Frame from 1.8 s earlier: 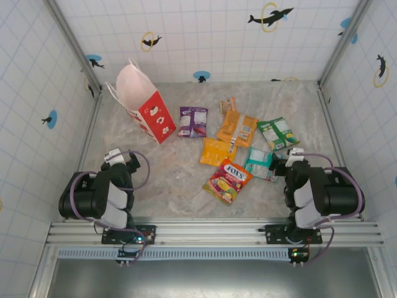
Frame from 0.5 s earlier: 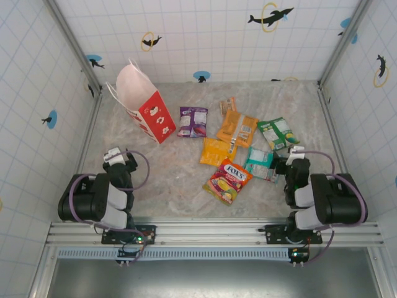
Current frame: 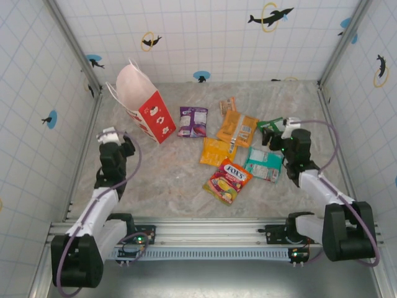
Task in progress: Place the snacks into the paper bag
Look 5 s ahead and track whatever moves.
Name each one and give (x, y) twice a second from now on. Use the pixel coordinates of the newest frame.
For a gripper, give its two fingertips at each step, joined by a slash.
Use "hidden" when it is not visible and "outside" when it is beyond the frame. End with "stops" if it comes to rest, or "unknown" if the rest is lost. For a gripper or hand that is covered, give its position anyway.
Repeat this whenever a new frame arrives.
red and white paper bag: (145, 104) (145, 104) (145, 104) (145, 104) (145, 104) (145, 105) (147, 121) (149, 130) stops
robot's left gripper: (110, 138)/(126, 133) (125, 110)/(139, 110) (138, 96)/(151, 98) (150, 94)/(162, 96) (152, 95)/(161, 98) (157, 104)/(158, 105) (156, 120)/(156, 120) (156, 136)/(156, 136) (148, 128)/(161, 136) (150, 122)/(166, 121) (151, 116)/(164, 111)
robot's right gripper: (263, 128)/(284, 129) (223, 140)/(242, 136) (217, 146)/(236, 142) (215, 148)/(234, 143) (215, 148)/(234, 144) (215, 148)/(234, 143) (210, 149)/(228, 143) (201, 154)/(219, 147) stops

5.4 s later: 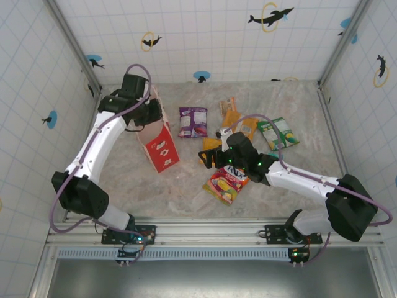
red and white paper bag: (154, 130) (151, 129) (146, 133) stops
robot's left gripper: (158, 116)/(161, 115) (157, 115)/(157, 115) (151, 126)/(151, 126) (153, 127)/(163, 129) (157, 127)/(169, 128) (157, 123)/(171, 123) (153, 117)/(167, 115) (140, 116)/(154, 114) (134, 121)/(149, 117) (111, 134)/(127, 127) (99, 143)/(115, 133)
robot's right gripper: (200, 154)/(218, 148) (200, 154)/(218, 148) (198, 156)/(217, 150) (197, 157)/(216, 151) (197, 156)/(216, 150) (207, 155)/(226, 151) (217, 150)/(235, 150) (217, 154)/(234, 154) (208, 157)/(226, 156) (205, 158)/(222, 156) (205, 159)/(223, 157)

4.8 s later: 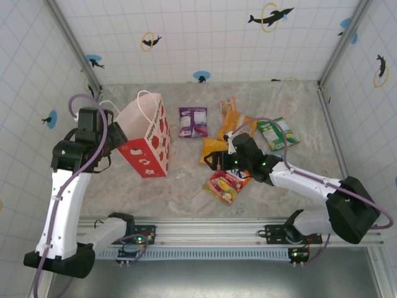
red and white paper bag: (145, 133) (145, 133) (145, 132) (146, 131) (148, 130) (152, 129) (153, 128) (153, 126) (153, 124) stops
Fox's fruit candy packet: (228, 181) (228, 181) (228, 181) (228, 181) (228, 181) (228, 181) (227, 181) (226, 174) (228, 159) (219, 138) (194, 108)
robot's left gripper: (103, 140)/(120, 131) (106, 138)/(120, 130) (123, 131)/(123, 131) (121, 129)/(121, 129) (130, 131)/(131, 131) (132, 130)/(132, 130) (133, 129)/(133, 129) (133, 127)/(133, 127) (132, 125)/(133, 125) stops
robot's right gripper: (205, 159)/(223, 157) (206, 160)/(223, 158) (206, 158)/(223, 156) (207, 157)/(225, 156) (215, 161)/(234, 162) (236, 176)/(247, 180) (234, 183)/(242, 187) (235, 178)/(236, 178) (235, 163)/(235, 163) (226, 145)/(227, 145) (203, 110)/(204, 110)

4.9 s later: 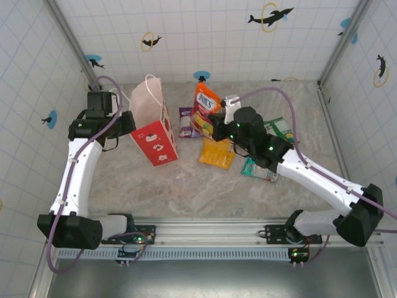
Fox's fruit candy packet: (205, 112) (157, 97) (144, 90) (143, 89) hidden hidden hidden hidden hidden hidden hidden
robot's left gripper: (132, 123)/(132, 123) (133, 124)/(133, 124) (134, 123)/(134, 123) (136, 123)/(136, 122) (137, 123)/(137, 122) (142, 123)/(142, 123) (132, 122)/(146, 117) stops
robot's right gripper: (210, 116)/(211, 116) (159, 106)/(160, 105) (155, 94)/(155, 94) (146, 91)/(150, 89) (149, 95)/(161, 90) (188, 114)/(200, 111) (210, 130)/(223, 129) (240, 146)/(251, 149) (280, 161)/(291, 168) (273, 170)/(285, 176) (270, 171)/(282, 177)

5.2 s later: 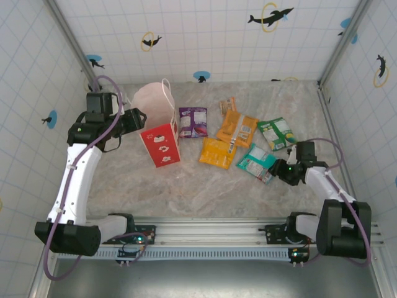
teal snack packet: (259, 163) (259, 162) (261, 158) (262, 145) (247, 125) (226, 102) (200, 88) (168, 86) (147, 88) (151, 100) (159, 130)
robot's left gripper: (132, 121)/(146, 117) (132, 121)/(146, 117) (132, 122)/(145, 117) (131, 124)/(144, 118) (130, 124)/(143, 118) (132, 122)/(140, 117) (135, 121)/(135, 121) stops
robot's right gripper: (269, 170)/(279, 176) (268, 168)/(274, 171) (272, 161)/(273, 162) (271, 148)/(271, 148) (261, 128)/(262, 128) (245, 104)/(246, 104) (204, 89)/(204, 89) (167, 84)/(168, 83) (154, 95)/(155, 94) (149, 97)/(157, 93) (161, 98)/(173, 93)

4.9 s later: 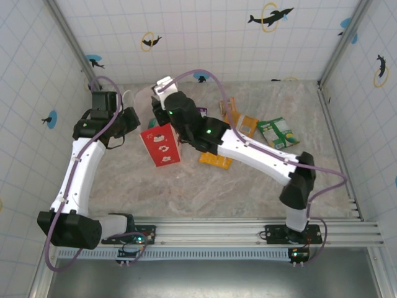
large orange snack packet: (238, 129) (238, 129) (238, 129) (238, 129) (238, 129) (240, 127) (243, 125) (247, 122) (244, 117) (239, 111) (234, 104)
robot's right gripper: (154, 98)/(165, 92) (204, 113)/(215, 110) (238, 134)/(248, 136) (252, 133)/(261, 139) (247, 134)/(256, 139) (247, 127)/(254, 132) (250, 131)/(250, 131) (254, 121)/(254, 121) (257, 117)/(257, 117) (254, 116)/(254, 116) (241, 105)/(241, 105)

